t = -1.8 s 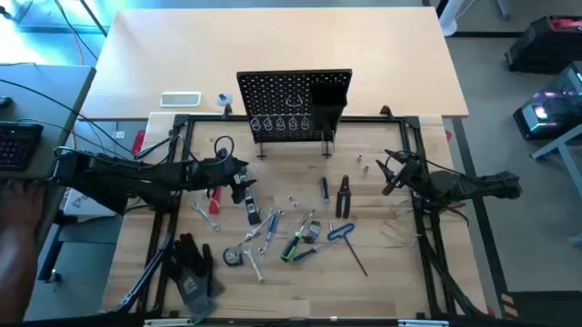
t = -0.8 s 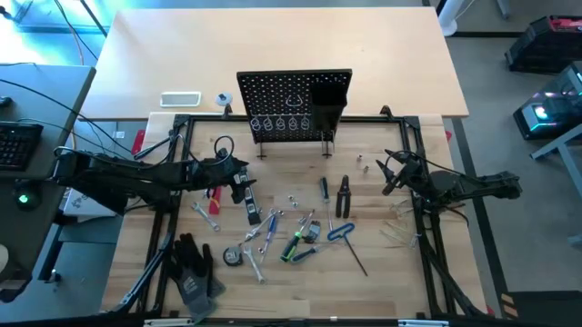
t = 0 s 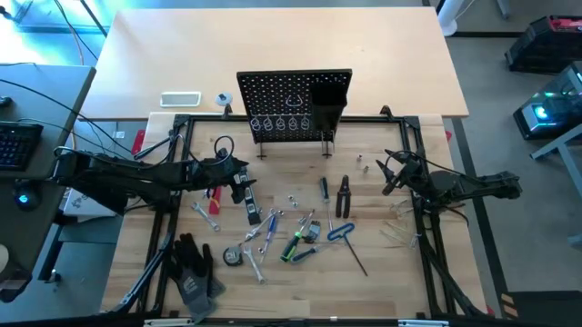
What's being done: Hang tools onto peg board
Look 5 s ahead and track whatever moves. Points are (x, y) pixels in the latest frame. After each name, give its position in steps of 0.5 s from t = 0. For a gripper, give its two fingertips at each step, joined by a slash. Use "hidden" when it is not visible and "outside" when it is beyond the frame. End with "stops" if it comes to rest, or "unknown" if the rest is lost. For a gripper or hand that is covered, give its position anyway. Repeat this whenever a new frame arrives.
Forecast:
robot's left gripper: (250, 164)/(256, 180) (250, 164)/(256, 180) (250, 164)/(256, 180) (250, 164)/(256, 180) (257, 156)/(263, 173) (244, 123)/(253, 141) (253, 140)/(262, 157) (231, 165)/(244, 174) (260, 182)/(271, 193) (282, 189)/(288, 204) (289, 190)/(294, 205)

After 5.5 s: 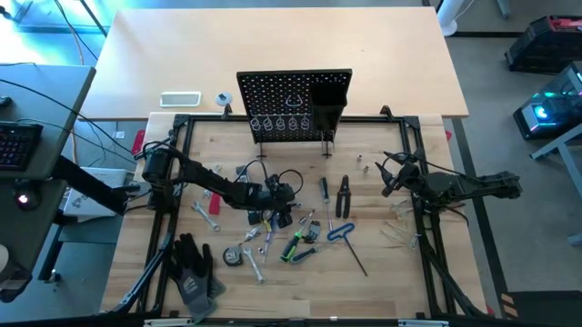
small silver nut: hidden hidden (303, 206) (309, 174) (317, 128) (319, 97) (320, 92) hidden hidden hidden hidden
robot's left gripper: (293, 196)/(295, 203) (294, 201)/(295, 204) (301, 206)/(301, 209) (317, 184)/(317, 187) (317, 105)/(319, 109) (324, 91)/(326, 95) (320, 84)/(323, 90) (322, 86)/(325, 92) (321, 87)/(326, 97) (312, 122)/(315, 133) (289, 148)/(292, 158)

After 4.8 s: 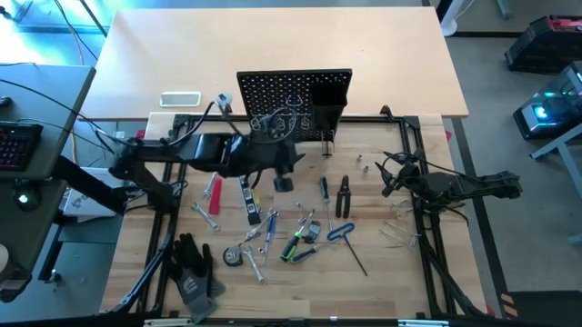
small silver nut: (298, 205) (298, 205) (298, 205) (298, 205) (298, 205) (298, 205) (298, 205) (298, 205) (298, 205) (304, 179) (310, 150)
robot's left gripper: (301, 141)/(303, 152) (281, 171)/(283, 180) (275, 198)/(276, 205) (276, 204)/(276, 211) (278, 194)/(279, 201) (266, 190)/(267, 198) (260, 192)/(261, 200) (262, 192)/(263, 199) stops
robot's right gripper: (375, 162)/(383, 153) (369, 183)/(371, 171) (380, 193)/(377, 180) (354, 201)/(353, 190) (330, 203)/(331, 191) (305, 205)/(305, 194) (298, 209)/(298, 198) (296, 209)/(296, 201) (297, 207)/(297, 204) (297, 192)/(296, 189) (308, 147)/(309, 143)

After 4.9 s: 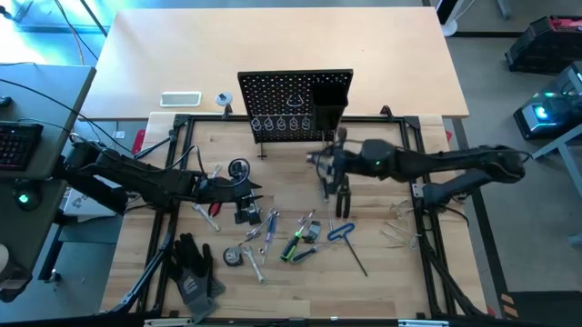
small silver nut: (308, 158) (319, 115) hidden hidden hidden hidden hidden hidden hidden hidden hidden
robot's right gripper: (307, 156)/(308, 152) (319, 110)/(321, 106) (325, 88)/(328, 84) (323, 91)/(326, 85) (330, 93)/(336, 82) (363, 118)/(369, 108) (364, 157)/(371, 150) (365, 171)/(372, 166) (365, 174)/(372, 169) (364, 170)/(370, 166) (360, 171)/(367, 167)

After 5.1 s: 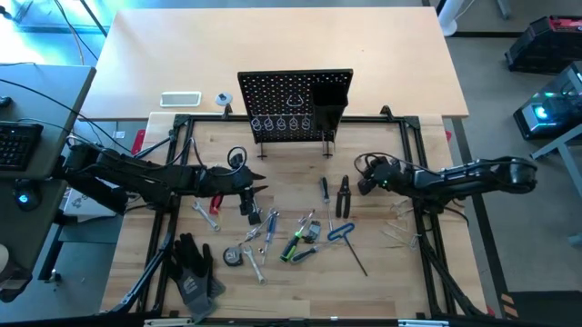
robot's left gripper: (266, 178)/(268, 186) (266, 178)/(268, 186) (266, 178)/(268, 186) (267, 171)/(269, 179) (269, 168)/(270, 176) (268, 169)/(270, 177) (268, 169)/(270, 177) (269, 169)/(270, 176) (269, 169)/(270, 176) (280, 174)/(282, 182) (290, 173)/(291, 181)
robot's right gripper: (361, 172)/(367, 168) (361, 169)/(361, 169) (358, 175)/(358, 175) (356, 166)/(365, 161) (352, 162)/(361, 158) (354, 160)/(356, 159) (347, 170)/(349, 168) (336, 176)/(338, 175) (330, 172)/(332, 170) (321, 178)/(322, 176) (321, 178)/(321, 175)

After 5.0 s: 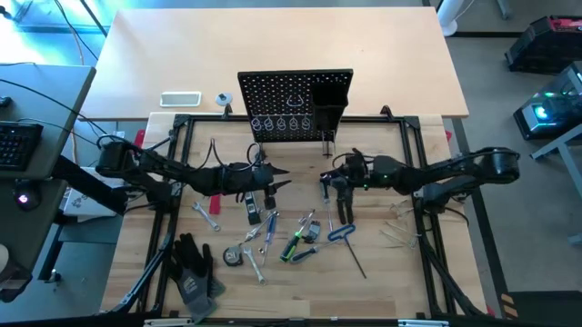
small silver bolt: (323, 178) (326, 153) (332, 114) (329, 99) hidden hidden hidden hidden hidden hidden hidden
robot's right gripper: (321, 178)/(321, 175) (322, 159)/(322, 156) (326, 108)/(327, 104) (321, 92)/(322, 88) (326, 93)/(328, 88) (326, 94)/(331, 83) (362, 101)/(370, 91) (358, 138)/(365, 129) (361, 133)/(367, 128) stops

